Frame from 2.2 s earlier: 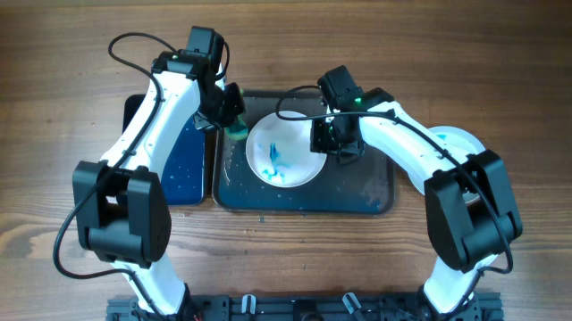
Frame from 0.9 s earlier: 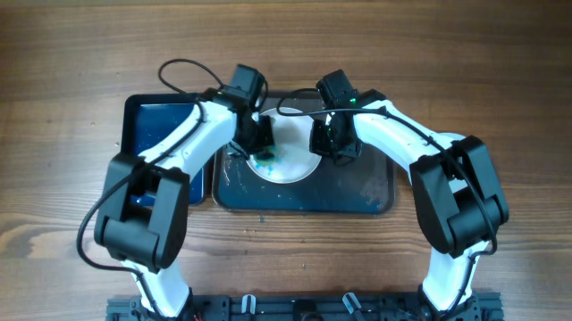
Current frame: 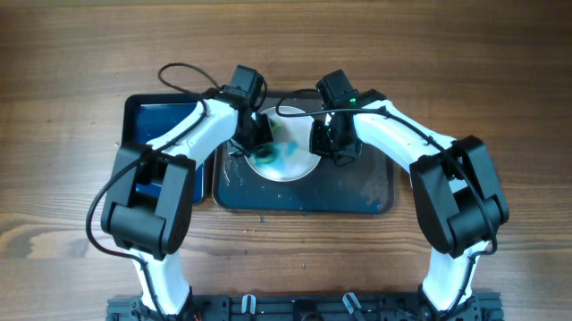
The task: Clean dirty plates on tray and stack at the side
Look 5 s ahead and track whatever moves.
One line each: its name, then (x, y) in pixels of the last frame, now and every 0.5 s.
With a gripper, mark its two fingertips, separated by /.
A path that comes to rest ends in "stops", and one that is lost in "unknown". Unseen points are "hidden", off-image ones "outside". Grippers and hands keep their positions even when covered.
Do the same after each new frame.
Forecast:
white plate with blue stain: (283, 144) (282, 145) (277, 154) (279, 158) (293, 148) (306, 138) (321, 119) (328, 106) (310, 116) (304, 128) (299, 135)
green sponge: (266, 145) (297, 152) (259, 142) (282, 156) (260, 142) (238, 127) (231, 120) (231, 118) (231, 117) (196, 128) (166, 153)
robot's left gripper: (260, 147)/(260, 147) (296, 160)/(296, 160) (249, 151)/(249, 151) (281, 158)/(281, 158) (240, 141)/(240, 141) (225, 120)/(225, 120) (229, 113)/(230, 113) (230, 112)/(230, 112) (230, 111)/(230, 111) (201, 127)/(201, 127) (164, 158)/(169, 157)
robot's right gripper: (328, 155)/(328, 155) (328, 157)/(328, 157) (324, 159)/(325, 159) (325, 160)/(325, 160) (324, 157)/(324, 157) (344, 144)/(344, 144) (373, 111)/(374, 111) (363, 101)/(363, 101) (348, 108)/(349, 108) (358, 118)/(358, 118) (349, 126)/(350, 126)

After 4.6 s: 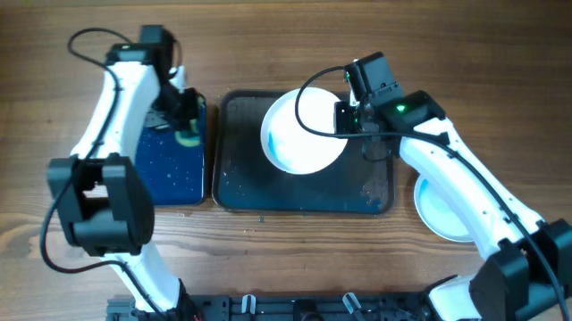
white plate with blue stain: (304, 130) (298, 136) (341, 108) (453, 140) (465, 183) (462, 186) (453, 179) (452, 184) (456, 196) (458, 201) (458, 201)
green sponge: (188, 130) (161, 159) stops
robot's left gripper: (186, 128)/(186, 128) (154, 161)/(178, 157) (144, 125)/(188, 121) (143, 116)/(187, 112) stops
robot's right gripper: (355, 122)/(355, 122) (349, 126)/(350, 126) (400, 113)/(401, 113) (495, 189)/(495, 189) (502, 226)/(502, 227) (486, 240)/(487, 241) (467, 225)/(475, 236) (472, 219)/(480, 230) (497, 206)/(509, 221) (466, 177)/(484, 191) (431, 148)/(489, 158)

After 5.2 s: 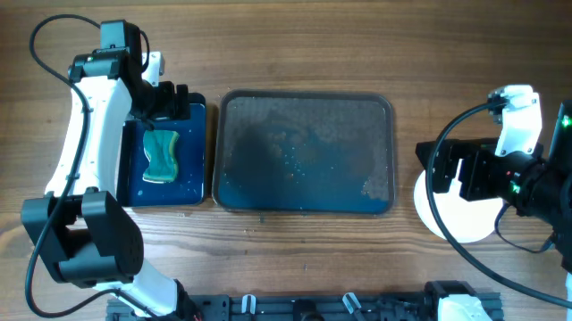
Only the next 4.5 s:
robot's left gripper: (143, 116)/(187, 112) (143, 115)/(187, 112) (143, 115)/(187, 112) (143, 115)/(187, 112) (141, 115)/(186, 112) (113, 75)/(171, 78) (143, 152)/(196, 158) (155, 165)/(204, 171) stops
robot's right gripper: (433, 151)/(493, 159) (420, 128)/(477, 123) (398, 163)/(445, 155) (390, 165)/(435, 157) stops

